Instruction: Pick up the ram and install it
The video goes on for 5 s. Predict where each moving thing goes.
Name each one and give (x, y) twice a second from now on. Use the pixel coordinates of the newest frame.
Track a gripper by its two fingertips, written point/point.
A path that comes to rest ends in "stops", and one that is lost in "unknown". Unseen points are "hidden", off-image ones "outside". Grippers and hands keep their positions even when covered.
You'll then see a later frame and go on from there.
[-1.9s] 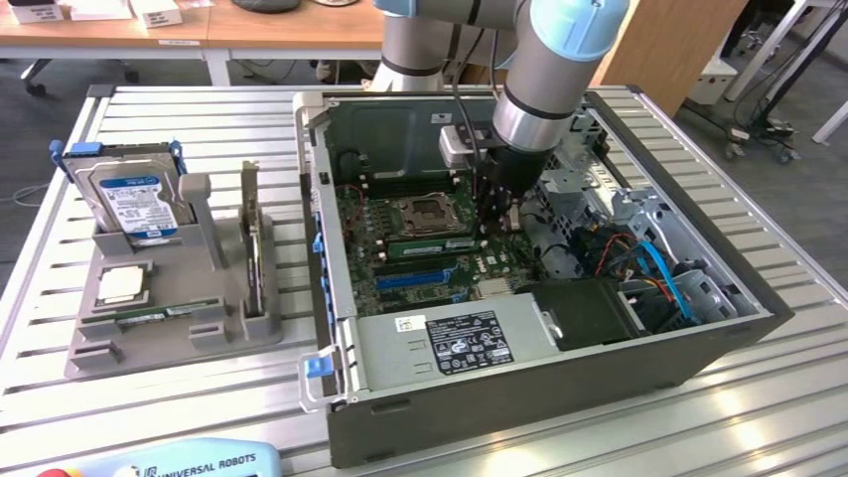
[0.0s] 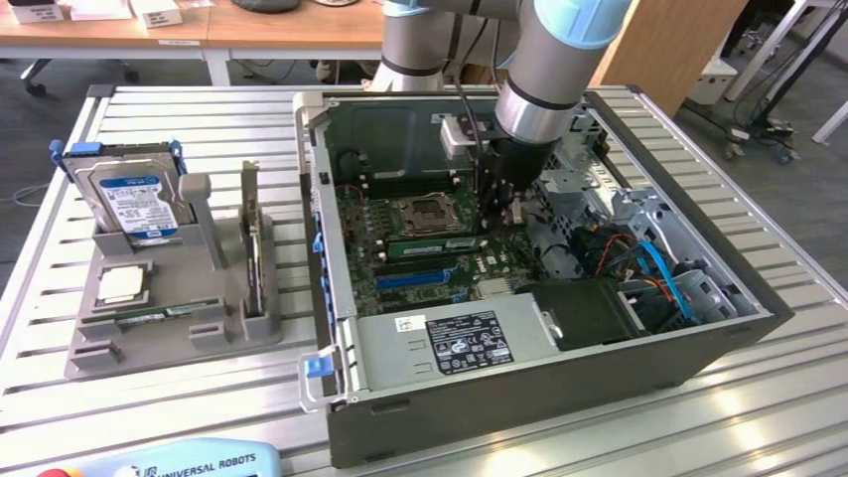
gripper: (480, 233)/(480, 233) (482, 226)/(482, 226) (483, 224)/(483, 224) (479, 224)/(479, 224) (464, 226)/(465, 226) (448, 227)/(448, 228) (432, 229)/(432, 229) (420, 230)/(420, 230) stops

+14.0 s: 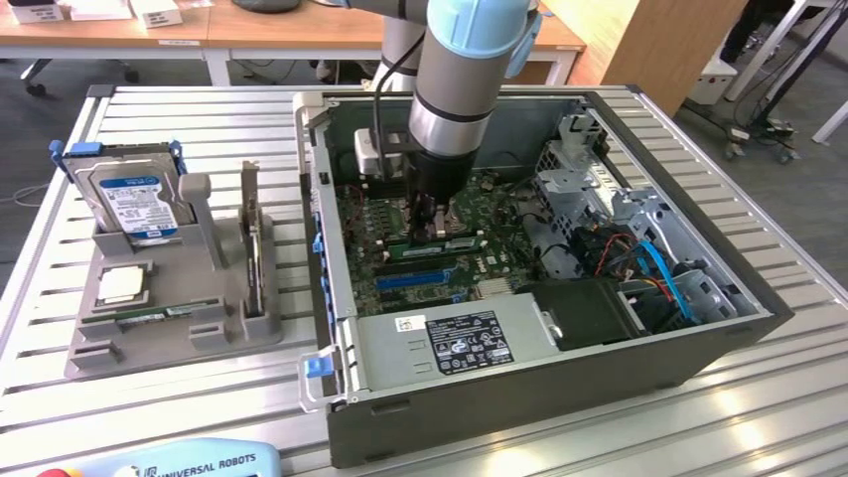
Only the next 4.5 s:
gripper: (416, 243)/(416, 243) (417, 238)/(417, 238) (418, 232)/(418, 232) (419, 227)/(419, 227) (420, 223)/(420, 223) (420, 223)/(420, 223) (424, 222)/(424, 222) (432, 221)/(432, 222) (440, 221)/(440, 221) (448, 220)/(448, 220)

